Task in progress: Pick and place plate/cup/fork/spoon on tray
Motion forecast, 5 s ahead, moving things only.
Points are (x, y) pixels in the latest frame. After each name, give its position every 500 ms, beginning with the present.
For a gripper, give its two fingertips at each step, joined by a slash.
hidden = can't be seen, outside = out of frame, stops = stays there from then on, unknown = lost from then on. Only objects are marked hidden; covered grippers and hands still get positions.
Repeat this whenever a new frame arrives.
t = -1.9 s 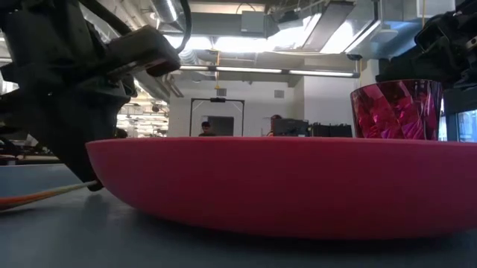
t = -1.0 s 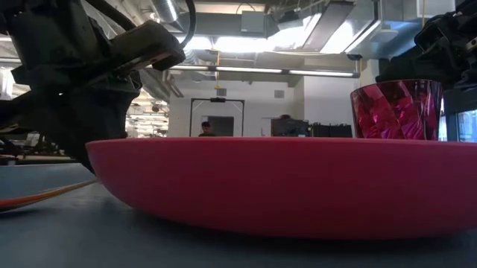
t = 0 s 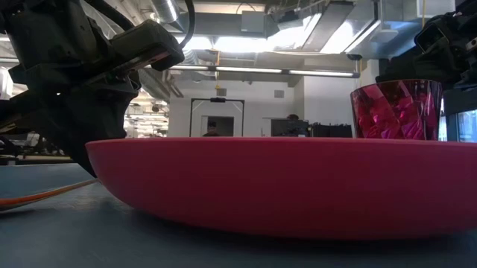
orange-handled spoon: hidden hidden hidden hidden hidden hidden hidden hidden hidden (24, 112) (41, 141)
robot's left gripper: (113, 182)/(117, 180) (108, 184)/(122, 178) (98, 174)/(113, 168) outside/(2, 111) outside outside outside outside outside outside (79, 140)/(80, 140)

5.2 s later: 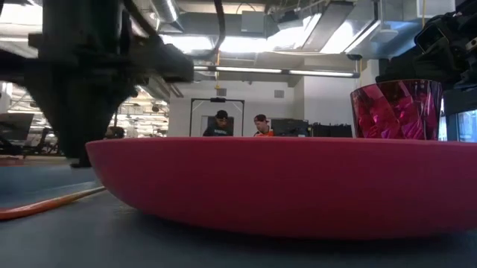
orange-handled spoon: (52, 161) (56, 180) (57, 192) (57, 195) (58, 196) (55, 195) (46, 189) (51, 190) stops
robot's left gripper: (80, 168)/(80, 168) (85, 186)/(86, 186) (86, 187)/(87, 187) (82, 199)/(83, 199) (79, 200)/(80, 200) (73, 201)/(75, 201) (63, 190)/(71, 190) (64, 188)/(82, 188) (74, 137)/(91, 136) (113, 83)/(119, 80) (130, 29)/(131, 23)

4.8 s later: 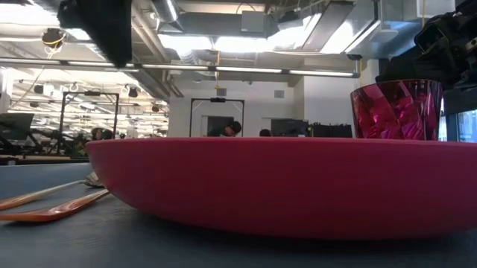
robot's left gripper: (127, 68)/(130, 64) outside outside (106, 21)/(96, 11) (106, 52)/(97, 45) (107, 68)/(98, 61) (102, 66)/(93, 58) (101, 65)/(92, 57) (98, 68)/(88, 60) (86, 41)/(75, 33) (85, 30)/(74, 21)
robot's right gripper: (389, 78)/(380, 86) (389, 77)/(380, 85) (418, 59)/(404, 75) (406, 65)/(394, 79) (407, 65)/(394, 78) outside/(425, 8) (426, 12)/(408, 26) (403, 46)/(391, 57) (395, 62)/(384, 70) stops

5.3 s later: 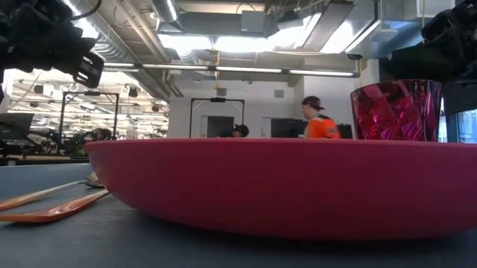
robot's left gripper: (93, 39)/(83, 32) (102, 47)/(94, 41) stops

